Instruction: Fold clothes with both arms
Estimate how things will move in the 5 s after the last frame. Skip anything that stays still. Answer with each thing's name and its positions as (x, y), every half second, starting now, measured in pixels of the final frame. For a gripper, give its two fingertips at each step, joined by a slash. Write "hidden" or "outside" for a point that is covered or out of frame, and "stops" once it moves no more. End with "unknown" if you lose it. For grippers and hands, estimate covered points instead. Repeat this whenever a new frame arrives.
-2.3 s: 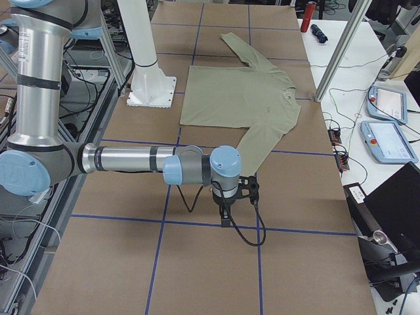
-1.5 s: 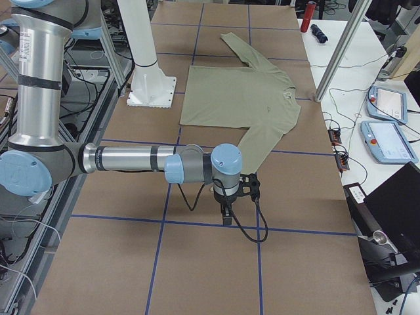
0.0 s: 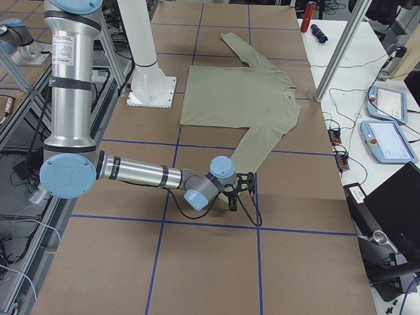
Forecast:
olive green long-sleeved shirt: (243, 103) (243, 103) (243, 103) (243, 103) (243, 102) (243, 102) (242, 99) (242, 96) stops
robot's right gripper: (235, 189)/(236, 207) (233, 193)/(233, 210) (233, 194)/(233, 205) (233, 195)/(234, 200) (234, 194)/(234, 194) (236, 171)/(236, 171) (246, 130)/(246, 130) (263, 85)/(262, 85) (272, 56)/(272, 57) (269, 51)/(269, 52) (263, 55)/(263, 55)

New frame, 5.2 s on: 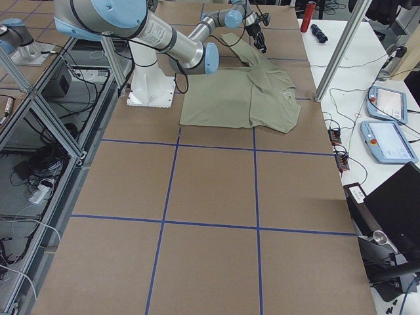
robot's left gripper: outside outside outside outside (238, 7)/(237, 11) (232, 20)/(231, 23) (230, 27)/(229, 30) (231, 31)/(230, 33) stops
robot's right gripper: (265, 52)/(264, 53) (267, 47)/(266, 53) (273, 50)/(270, 59) (279, 72)/(281, 83) (279, 106)/(286, 120) (278, 113)/(286, 128) (277, 116)/(284, 131) (276, 117)/(283, 133) stops

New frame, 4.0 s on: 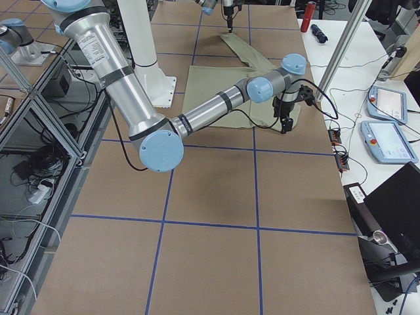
robot's left gripper: (231, 31)/(230, 34) (230, 32)/(229, 35) (230, 33)/(229, 35) (230, 34)/(229, 35) (230, 34)/(230, 35) (232, 34)/(231, 34) (241, 29)/(241, 29) (252, 32)/(252, 32) (264, 53)/(264, 53) (265, 79)/(265, 79) (264, 94)/(265, 94)
robot's right gripper: (276, 118)/(283, 133) (275, 119)/(282, 134) (275, 119)/(282, 135) (274, 120)/(281, 135) (274, 120)/(281, 135) (272, 122)/(279, 138) (268, 141)/(275, 159) (262, 159)/(271, 177) (261, 161)/(270, 179) stops

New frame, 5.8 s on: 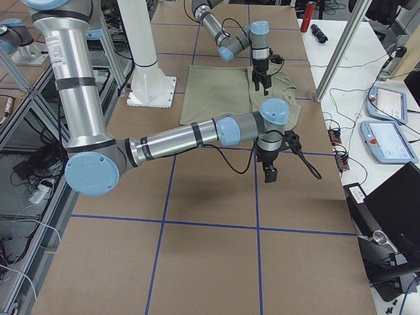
robot's left gripper: (257, 92)/(265, 96) (246, 78)/(250, 83) (236, 65)/(237, 68) (223, 54)/(223, 57) (206, 57)/(206, 59) (196, 62)/(197, 65) (192, 65)/(193, 68) stops
robot's right gripper: (260, 162)/(267, 181) (256, 152)/(261, 170) (239, 125)/(240, 141) (213, 121)/(211, 137) (199, 123)/(195, 139) (196, 122)/(192, 137) (196, 122)/(191, 137) stops

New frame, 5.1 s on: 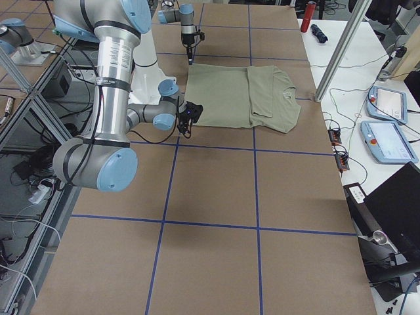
olive green long-sleeved shirt: (240, 97) (239, 97) (239, 97) (239, 96) (239, 96) (239, 95) (234, 93) (237, 93) (243, 95) (247, 96) (250, 97)
robot's left gripper: (191, 66)/(191, 66) (190, 63)/(190, 63) (191, 62)/(191, 62) (191, 62)/(191, 62) (191, 62)/(191, 62) (190, 60)/(190, 60) (180, 40)/(180, 40) (197, 49)/(197, 49) (229, 46)/(229, 46) (251, 51)/(251, 51) (262, 62)/(262, 62)
robot's right gripper: (196, 120)/(189, 133) (191, 111)/(186, 124) (189, 112)/(185, 124) (188, 115)/(184, 126) (185, 120)/(184, 122) (181, 115)/(181, 116) (178, 93)/(178, 94) (199, 86)/(199, 86) (234, 88)/(233, 89) (256, 99)/(256, 99) (273, 115)/(272, 116)

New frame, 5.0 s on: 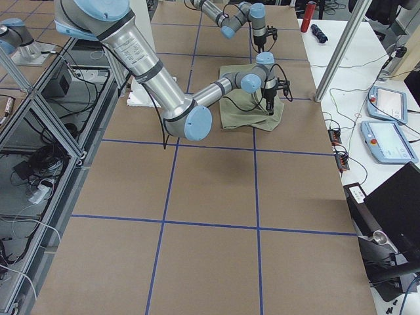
olive green long-sleeved shirt: (250, 97) (250, 97) (251, 98) (251, 98) (251, 98) (251, 98) (251, 98) (251, 97) (252, 91) (253, 85) (253, 80)
robot's left gripper: (262, 61)/(262, 61) (262, 63)/(262, 64) (262, 64)/(262, 64) (259, 59)/(259, 64) (237, 58)/(236, 64) (225, 67)/(224, 71) (224, 68)/(224, 72) (224, 70)/(224, 70) (228, 65)/(228, 65) (250, 54)/(250, 54) (273, 53)/(273, 53)

